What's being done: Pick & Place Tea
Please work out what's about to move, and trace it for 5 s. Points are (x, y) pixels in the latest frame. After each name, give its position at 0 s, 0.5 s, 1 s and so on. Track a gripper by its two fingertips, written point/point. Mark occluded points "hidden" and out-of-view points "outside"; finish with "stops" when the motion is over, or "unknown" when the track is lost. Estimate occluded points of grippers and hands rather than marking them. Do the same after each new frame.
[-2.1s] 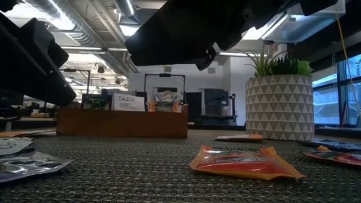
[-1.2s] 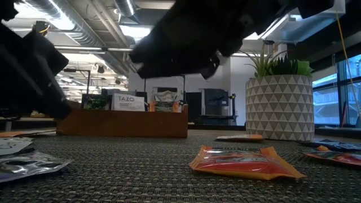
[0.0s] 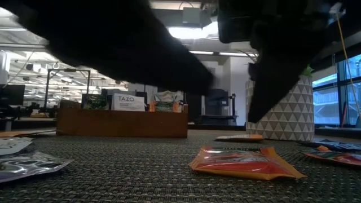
orange and red tea packet: (244, 162) (245, 161) (252, 159) (247, 153) (219, 128) (182, 86) (165, 76) (169, 96) (167, 105) (166, 112) (167, 115)
robot's left gripper: (217, 91)/(217, 91) (220, 167)/(220, 167) (221, 178)/(221, 178) (220, 175)/(220, 176) (182, 76)/(182, 76) (80, 4)/(78, 4) outside outside outside outside outside
robot's right gripper: (252, 118)/(251, 125) (262, 147)/(264, 156) (264, 145)/(265, 156) (270, 151)/(270, 153) (249, 126)/(249, 126) (183, 27)/(183, 27) (167, 48)/(167, 48) (178, 87)/(178, 87) (177, 95)/(177, 94) (176, 103)/(176, 103) (172, 90)/(175, 88)

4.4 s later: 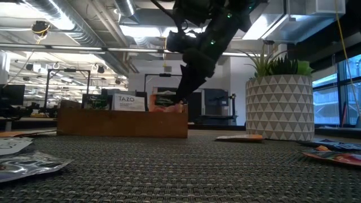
orange and red tea packet: (166, 112) (167, 115) (167, 118) (167, 119) hidden hidden hidden hidden hidden (167, 119) hidden
purple Ahmad tea packet: (20, 166) (20, 166) (20, 166) (20, 166) (20, 166) (21, 159) (24, 147) (53, 125) (82, 104) (132, 96) (180, 106)
robot's left gripper: outside outside outside outside outside outside outside outside outside outside (163, 34)/(164, 21)
robot's right gripper: (176, 102)/(176, 102) (175, 98)/(177, 96) (164, 67)/(166, 70) outside/(129, 29) (94, 65)/(111, 94) (21, 96)/(65, 133) (26, 142)/(65, 163) (33, 149)/(51, 159) (61, 116)/(62, 116) (176, 84)/(176, 84) (215, 98)/(215, 98)

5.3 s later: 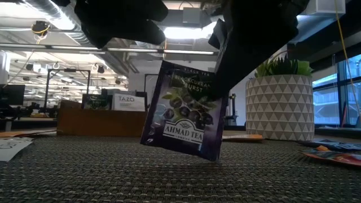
purple Ahmad tea packet: (186, 110) (163, 88) (153, 76) (159, 78) (158, 80) (137, 54) (111, 50) (96, 92) (93, 103) (92, 109) (92, 113)
robot's left gripper: (165, 40)/(166, 20) (163, 48)/(164, 33) (157, 61)/(158, 48) (159, 55)/(160, 53) (157, 53)/(157, 53) outside (101, 46)/(101, 46) (90, 81)/(90, 81) (89, 89)/(89, 89) (90, 88)/(90, 88) (102, 45)/(99, 40)
robot's right gripper: (214, 99)/(214, 99) (204, 92)/(204, 92) (182, 61)/(182, 61) (194, 69)/(193, 70) (198, 63)/(192, 71) (240, 53)/(224, 63) outside/(239, 11) (241, 3)/(226, 27) (238, 5)/(225, 28) (238, 5)/(225, 28) outside/(220, 20)

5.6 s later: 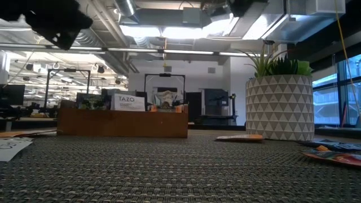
orange and red tea packet: (167, 119) (167, 119) (167, 119) (167, 119) (167, 119) (167, 119) (168, 119) (169, 119) (170, 119) (172, 119) (176, 119)
grey woven placemat: (180, 166) (180, 166) (180, 166) (180, 166) (180, 166) (180, 166) (180, 162) (180, 150) (180, 139) (183, 137) (187, 143)
wooden tea box: (122, 121) (122, 121) (122, 121) (122, 121) (122, 121) (122, 121) (123, 121) (126, 121) (128, 121) (131, 121) (135, 121)
orange and red tea packet: (337, 157) (337, 157) (337, 157) (337, 157) (337, 157) (339, 157) (341, 157) (343, 156) (345, 155) (346, 154) (344, 152)
robot's left gripper: (89, 23)/(76, 10) (35, 83)/(10, 73) outside outside outside outside outside outside outside outside outside
robot's right gripper: outside outside (49, 13)/(73, 45) (48, 41)/(71, 65) (47, 72)/(72, 93) (45, 70)/(70, 90) (44, 73)/(70, 96) (45, 74)/(71, 96) outside/(25, 41) outside/(30, 131) (28, 139)/(62, 152)

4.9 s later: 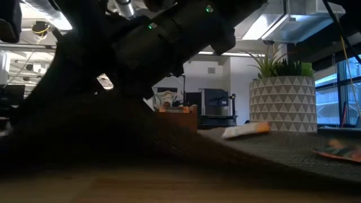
white and orange Tazo tea packet: hidden (20, 143) (18, 125) (16, 106) (14, 87) (109, 60) (150, 79) (146, 85) (142, 95) (146, 103) (144, 105)
grey woven placemat: (186, 141) (192, 151) (189, 155) (186, 159) (183, 163) stops
wooden tea box: (134, 121) (142, 122) (140, 122) (137, 121) stops
orange and red tea packet: (347, 152) (334, 150) (331, 153) (329, 156) (326, 160) stops
robot's left gripper: outside outside outside outside outside (14, 77)/(2, 68) (14, 77)/(0, 68) (18, 76)/(5, 68) (17, 76)/(4, 67) (16, 74)/(3, 65) (16, 74)/(3, 64)
robot's right gripper: (19, 129)/(54, 145) (24, 137)/(58, 152) (24, 139)/(38, 146) (10, 128)/(11, 128) (27, 58)/(27, 59) (123, 40)/(123, 40) (160, 63)/(160, 63) (154, 74)/(154, 74) (148, 84)/(148, 84) (147, 84)/(148, 83) (132, 57)/(135, 58)

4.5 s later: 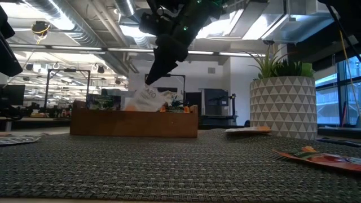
robot's left gripper: (16, 74)/(3, 65) (16, 74)/(3, 64) (17, 74)/(4, 64) (17, 74)/(4, 64) (15, 73)/(0, 63) (16, 72)/(2, 61) (148, 30)/(145, 10) (302, 28)/(302, 27) (351, 119)/(351, 119) (319, 168)/(320, 168) (315, 179)/(316, 179)
robot's right gripper: (147, 84)/(148, 83) (132, 57)/(135, 58) (125, 54)/(125, 60) (93, 10)/(97, 24) outside/(51, 3) outside/(159, 11) (268, 28)/(246, 47) (333, 82)/(304, 95) (308, 110)/(294, 118) (309, 109)/(297, 118) (307, 99)/(292, 110)

